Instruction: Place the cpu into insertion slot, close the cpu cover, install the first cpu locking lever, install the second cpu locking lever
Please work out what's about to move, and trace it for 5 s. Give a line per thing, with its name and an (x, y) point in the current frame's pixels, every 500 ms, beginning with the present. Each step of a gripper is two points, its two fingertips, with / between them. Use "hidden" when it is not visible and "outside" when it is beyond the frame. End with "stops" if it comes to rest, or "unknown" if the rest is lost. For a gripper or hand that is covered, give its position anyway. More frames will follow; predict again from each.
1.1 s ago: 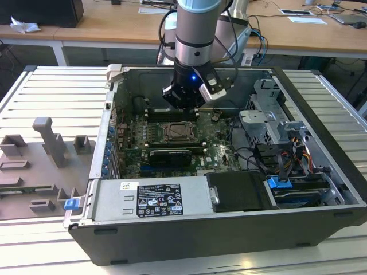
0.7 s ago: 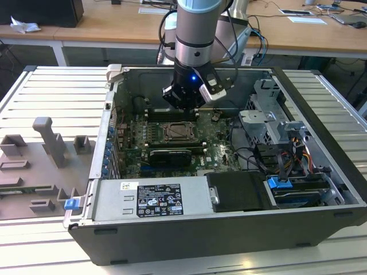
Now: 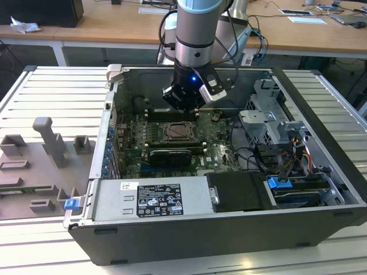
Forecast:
gripper: (187, 126)/(187, 126) (187, 126)/(187, 126) (187, 126)/(187, 126) (187, 128)/(187, 128) (188, 130)/(187, 130) (189, 136)/(188, 136) (189, 141)/(188, 141) (185, 143)/(185, 143) (180, 144)/(179, 144) (175, 147)/(175, 147) (172, 146)/(172, 146)

